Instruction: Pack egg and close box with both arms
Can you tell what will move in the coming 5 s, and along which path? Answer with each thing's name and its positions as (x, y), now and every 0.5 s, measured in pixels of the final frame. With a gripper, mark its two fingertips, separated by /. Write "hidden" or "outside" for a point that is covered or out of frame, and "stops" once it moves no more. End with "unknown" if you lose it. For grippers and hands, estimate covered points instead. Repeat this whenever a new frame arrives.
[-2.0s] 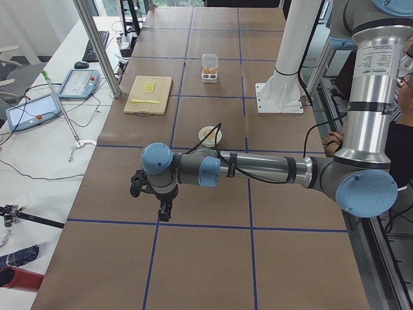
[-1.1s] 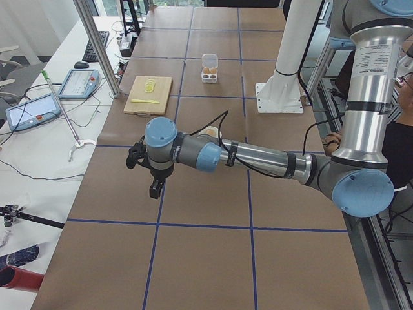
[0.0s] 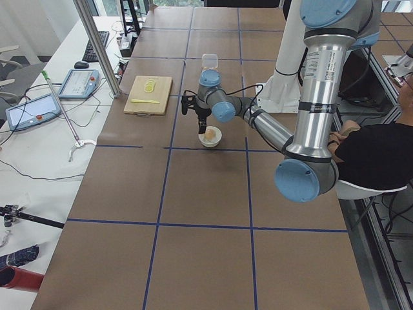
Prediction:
left gripper: (201, 134)/(203, 131) (203, 136)/(204, 133) (206, 138)/(207, 135) (208, 140)/(209, 137) stops

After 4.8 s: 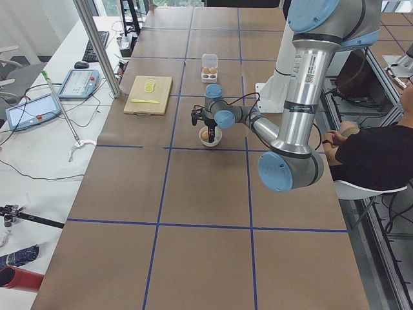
brown egg: (206, 135) (205, 135) (205, 135) (205, 135) (200, 113) (196, 90) (199, 81) (203, 75) (206, 71) (206, 72) hidden
left gripper: (211, 142)/(212, 138) (209, 142)/(210, 137) (208, 141)/(209, 136) (206, 141)/(208, 135) (202, 118)/(203, 113) (198, 95)/(199, 90) (201, 85)/(201, 81) (205, 79)/(205, 74) (207, 75)/(207, 70) (205, 76)/(205, 72) (199, 79)/(200, 76)

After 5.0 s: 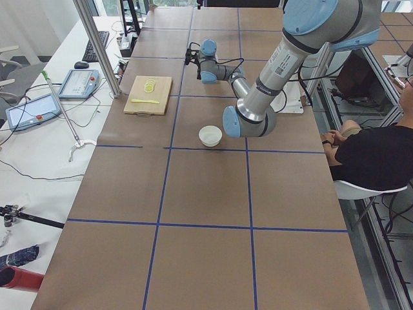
left gripper: (199, 79)/(199, 76) (184, 83)/(186, 80) (171, 87)/(173, 84) (166, 93)/(168, 90) (162, 99)/(164, 96) (156, 119)/(158, 115) (150, 140)/(153, 136) (146, 161)/(148, 157) (147, 186)/(150, 182) (149, 212)/(152, 207) (153, 227)/(156, 222)
right gripper: (199, 9)/(199, 7) (204, 26)/(204, 24) (208, 43)/(208, 40) (207, 52)/(207, 50) (207, 62)/(207, 59) (203, 55)/(203, 53) (198, 48)/(198, 45) (194, 41)/(194, 39) outside outside outside

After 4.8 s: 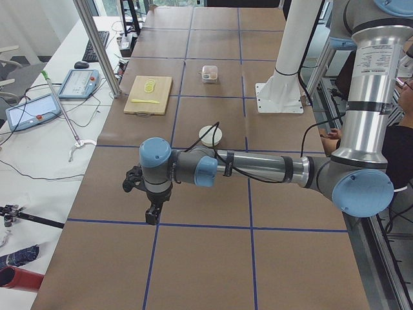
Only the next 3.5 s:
left gripper: (150, 225)/(153, 220) (156, 229)/(158, 224) (162, 232)/(164, 228) (166, 235)/(168, 230) (167, 235)/(168, 230) (166, 234)/(168, 229) (164, 233)/(166, 229) (163, 233)/(165, 228)

